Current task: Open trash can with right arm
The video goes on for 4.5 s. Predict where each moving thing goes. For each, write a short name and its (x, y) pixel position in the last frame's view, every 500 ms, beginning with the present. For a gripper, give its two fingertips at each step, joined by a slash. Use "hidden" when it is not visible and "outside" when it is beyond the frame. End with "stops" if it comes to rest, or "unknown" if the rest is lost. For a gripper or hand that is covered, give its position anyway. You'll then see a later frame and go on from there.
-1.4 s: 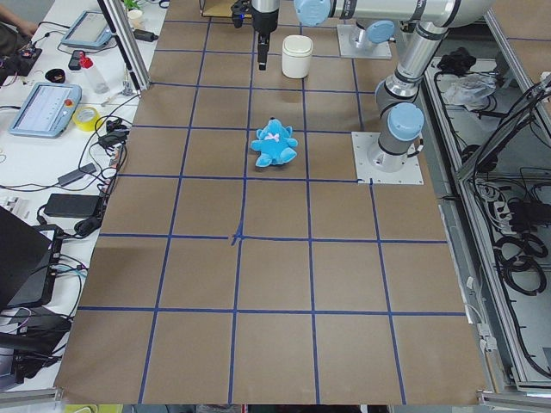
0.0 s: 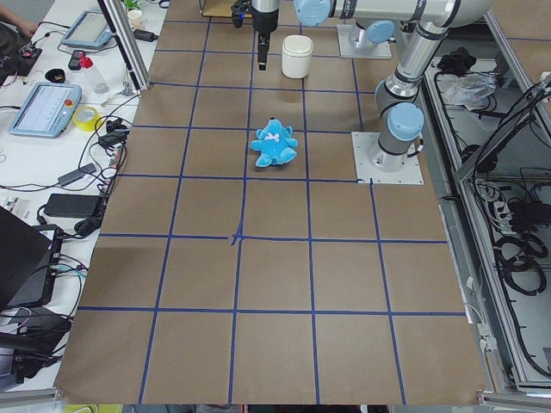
right gripper: (269, 21)/(269, 20) (277, 22)/(277, 21) (284, 23)/(284, 22) (292, 36)/(292, 34) (294, 39)/(294, 38) (295, 41)/(295, 39) (286, 35)/(286, 34) (275, 28)/(275, 27) (267, 23)/(267, 22) (267, 23)/(267, 22)

